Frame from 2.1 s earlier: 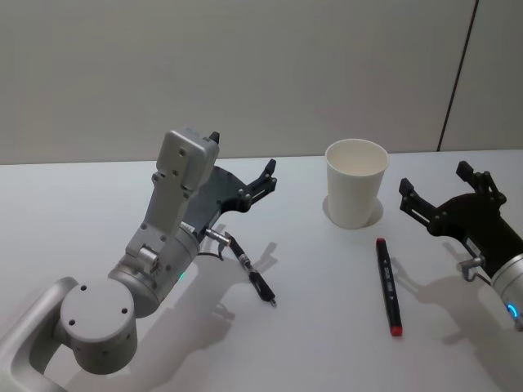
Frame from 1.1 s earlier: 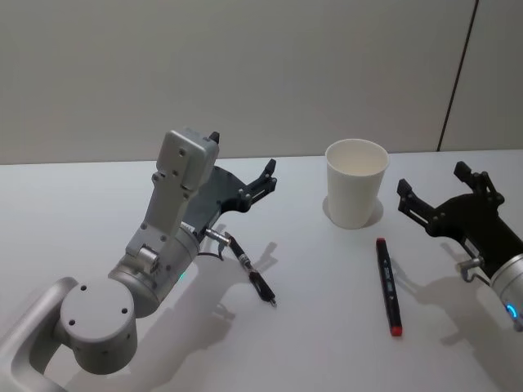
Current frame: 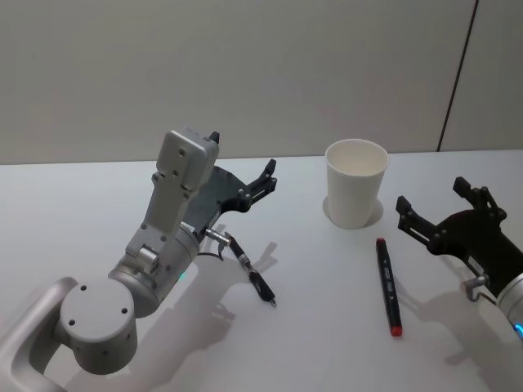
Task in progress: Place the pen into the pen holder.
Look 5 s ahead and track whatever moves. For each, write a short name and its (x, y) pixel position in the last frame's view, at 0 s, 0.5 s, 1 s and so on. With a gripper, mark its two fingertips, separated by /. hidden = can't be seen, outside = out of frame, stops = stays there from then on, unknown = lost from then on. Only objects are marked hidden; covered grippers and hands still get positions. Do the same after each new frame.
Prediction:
robot's right gripper: (400, 199)/(455, 180) (401, 212)/(456, 192) (399, 230)/(456, 209) (404, 247)/(460, 227) (404, 249)/(460, 233) (391, 249)/(446, 235) (378, 252)/(433, 237) (375, 252)/(430, 240) (371, 257)/(426, 250) (368, 259)/(422, 251) (368, 262)/(422, 253)

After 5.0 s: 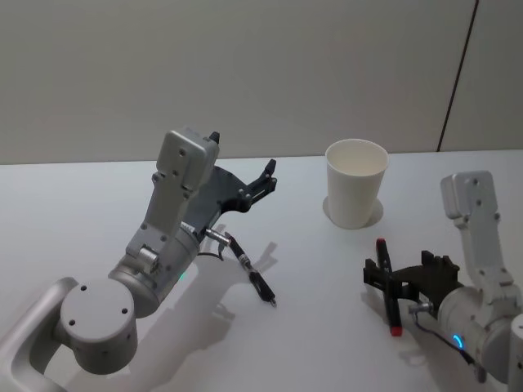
black marker with red ends: (389, 287) (389, 287) (389, 287) (389, 287) (389, 287) (390, 287) (393, 285) (397, 286) (401, 288) (396, 269) (387, 231)
robot's right gripper: (368, 262)/(422, 253) (365, 271)/(418, 262) (362, 274)/(414, 267) (361, 272)/(413, 265) (367, 270)/(406, 265) (371, 270)/(400, 266) (381, 267)/(391, 265) (382, 264)/(393, 262) (387, 272)/(397, 269) (384, 258)/(394, 253) (376, 221)/(387, 215)

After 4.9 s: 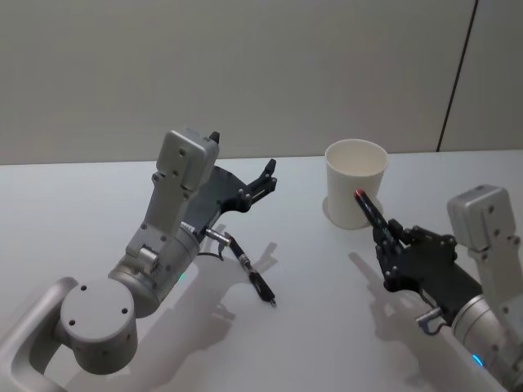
black marker with red ends: (387, 239) (387, 196) (387, 153) (387, 110) (372, 102) (361, 98) (357, 96) (352, 96) (350, 122) (351, 165) (351, 165)
robot's right gripper: (377, 230)/(388, 225) (377, 178)/(388, 172) (386, 134)/(397, 128) (378, 105)/(389, 100) (361, 93)/(371, 88) (351, 93)/(361, 87) (348, 90)/(357, 84) (342, 90)/(352, 84) (333, 93)/(350, 83) (320, 99)/(360, 76) (319, 100)/(370, 73)

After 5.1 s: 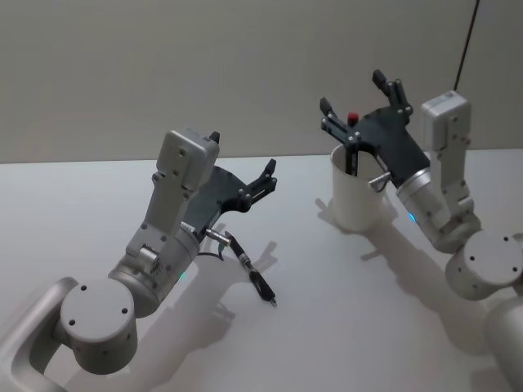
robot's left gripper: (217, 138)/(269, 164) (217, 138)/(269, 164) (217, 138)/(269, 164) (217, 138)/(269, 164) (217, 138)/(269, 164) (217, 138)/(269, 164) (219, 141)/(270, 168) (209, 151)/(261, 179) (203, 164)/(255, 193) (214, 186)/(264, 214) (229, 212)/(277, 239)
robot's right gripper: (323, 99)/(374, 72) (345, 96)/(400, 72) (368, 114)/(423, 93) (391, 144)/(446, 125) (401, 176)/(457, 158) (402, 181)/(457, 164) stops

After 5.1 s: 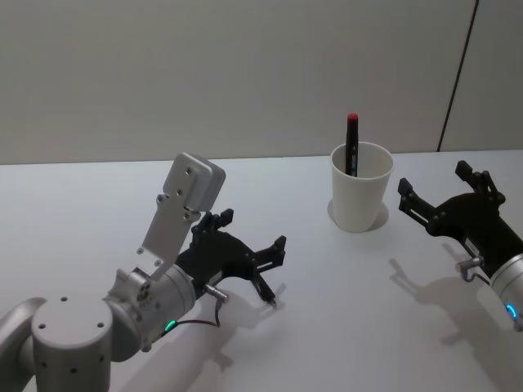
black ballpoint pen: (251, 269) (251, 269) (251, 269) (251, 269) (251, 269) (251, 269) (251, 269) (251, 269) (245, 270) (236, 271) (234, 272)
robot's left gripper: (232, 216)/(280, 243) (234, 231)/(283, 254) (227, 237)/(276, 255) (220, 244)/(270, 259) (215, 251)/(265, 264) (216, 253)/(266, 266) (222, 255)/(262, 266) (224, 255)/(258, 265) (222, 254)/(252, 263) (228, 257)/(242, 261) (234, 260)/(242, 262)

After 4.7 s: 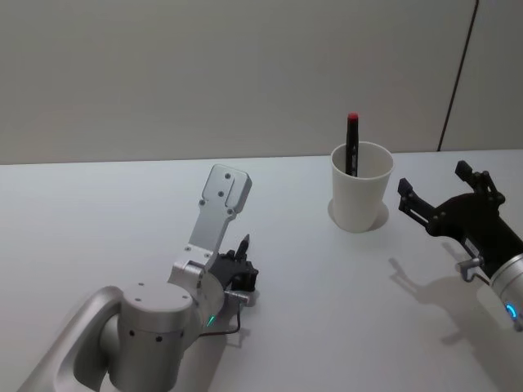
black ballpoint pen: (232, 271) (235, 272) (229, 252) (208, 212) (194, 179) (206, 171) (218, 164) (253, 171) (302, 188) (333, 199) (343, 203)
robot's left gripper: (232, 258)/(239, 261) (236, 260)/(243, 262) (230, 240)/(237, 242) (206, 202)/(213, 204) (189, 165)/(196, 167) (190, 138)/(198, 140) (213, 135)/(220, 139) (259, 151)/(265, 157) (315, 174)/(320, 182) (342, 183)/(347, 191) (350, 186)/(355, 194)

